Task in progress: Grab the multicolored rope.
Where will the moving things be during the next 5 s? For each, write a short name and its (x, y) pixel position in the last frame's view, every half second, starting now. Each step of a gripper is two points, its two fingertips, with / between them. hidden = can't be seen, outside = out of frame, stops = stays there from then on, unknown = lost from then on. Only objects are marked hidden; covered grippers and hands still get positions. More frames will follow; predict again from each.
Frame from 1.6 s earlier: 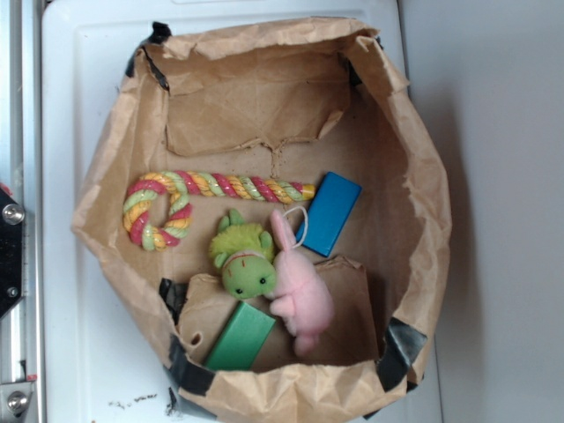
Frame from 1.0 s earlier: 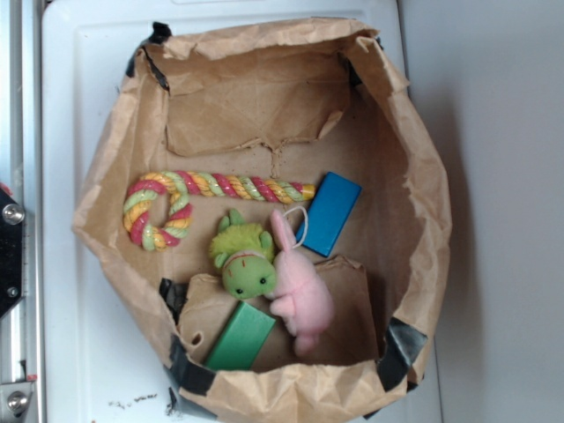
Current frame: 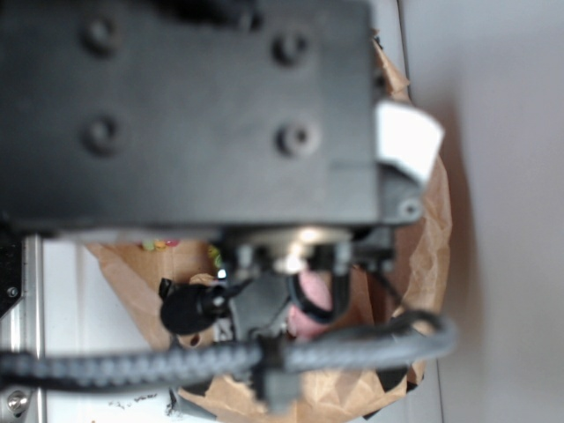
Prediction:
black robot gripper: (263, 169)/(247, 293) (257, 167)/(240, 287) (251, 165)/(233, 282) (249, 162)/(229, 275) (259, 154)/(238, 264) (266, 150)/(245, 259) (251, 151)/(231, 262) (212, 153)/(193, 264) (201, 157)/(183, 268) (198, 162)/(182, 274) (196, 167)/(181, 280)

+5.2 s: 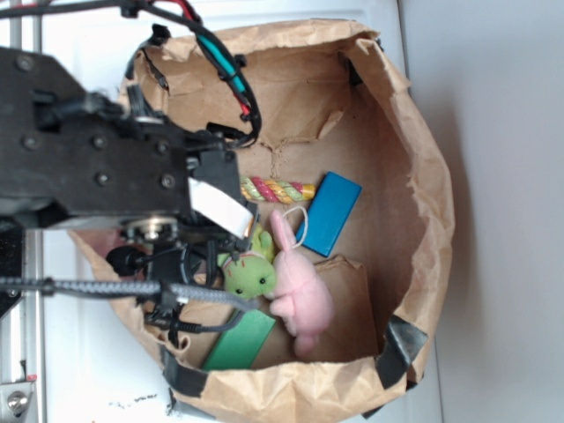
black robot gripper: (194, 172)/(178, 284) (193, 175)/(176, 286) (190, 178)/(172, 288) (185, 182)/(167, 291) (180, 187)/(161, 294) (183, 191)/(163, 297) (191, 195)/(170, 299) (199, 197)/(176, 300) (207, 199)/(184, 300) (212, 201)/(189, 299) (206, 199)/(186, 299)

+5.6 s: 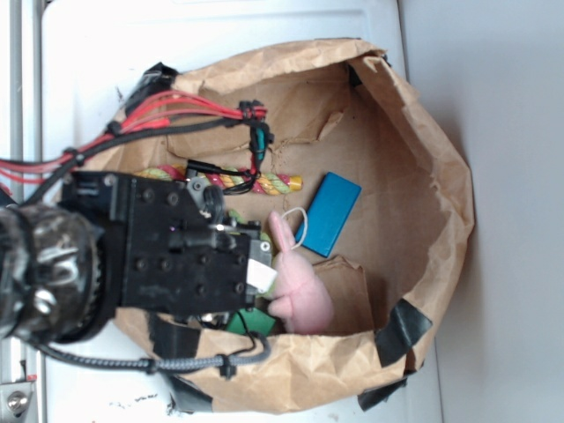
black robot gripper: (198, 197)/(182, 298) (207, 187)/(187, 291) (217, 176)/(192, 285) (226, 167)/(200, 278) (226, 166)/(203, 273) (218, 173)/(195, 278) (220, 185)/(194, 287) (220, 185)/(194, 287) (220, 185)/(194, 287) (180, 191)/(178, 290) (167, 193)/(172, 292)

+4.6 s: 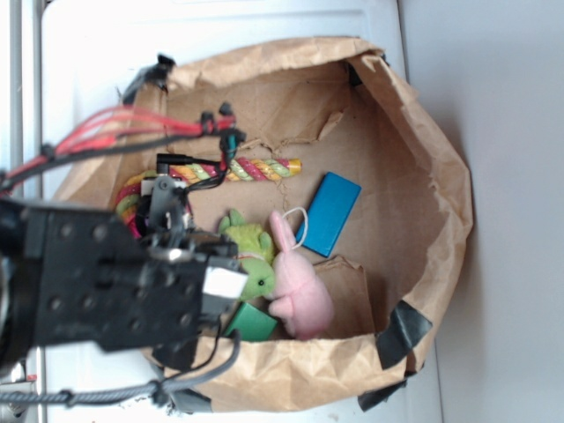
black robot gripper: (172, 192)/(175, 291) (165, 194)/(171, 292) (165, 197)/(169, 296) (183, 196)/(175, 295) (209, 192)/(188, 294) (209, 191)/(187, 294) (209, 189)/(187, 293) (207, 187)/(185, 291) (169, 178)/(148, 287) (164, 175)/(142, 284) (166, 176)/(154, 282)

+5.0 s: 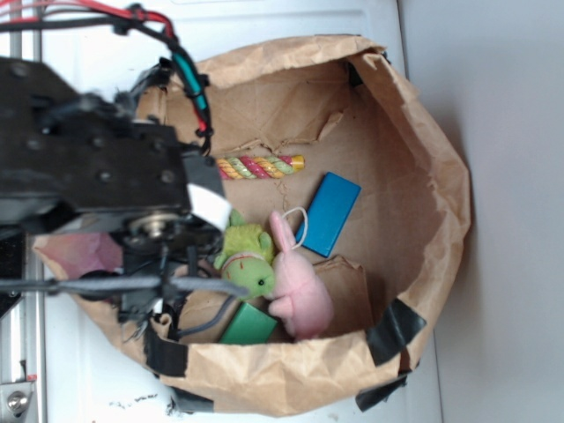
black robot gripper: (166, 176)/(154, 282) (177, 176)/(163, 281) (181, 176)/(165, 280) (186, 178)/(169, 282) (193, 181)/(174, 285) (200, 184)/(179, 288) (206, 189)/(184, 292) (213, 194)/(190, 297) (220, 198)/(196, 301) (227, 194)/(203, 299) (231, 192)/(208, 298)

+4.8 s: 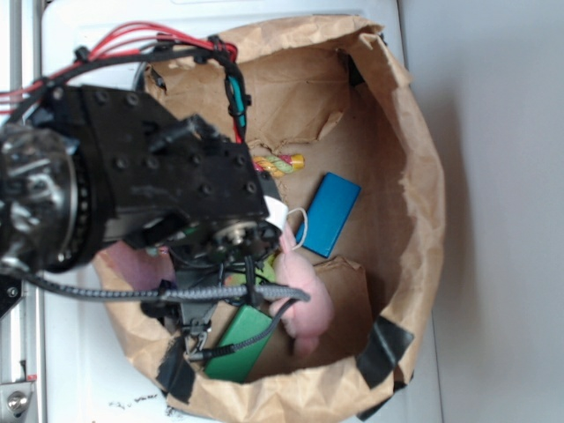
black robot gripper: (231, 192)/(207, 298) (231, 192)/(209, 298) (237, 192)/(214, 297) (244, 192)/(220, 296) (237, 184)/(216, 288) (197, 181)/(184, 286) (177, 178)/(173, 283) (188, 172)/(184, 275) (203, 169)/(197, 267) (202, 173)/(198, 263) (196, 178)/(194, 263)

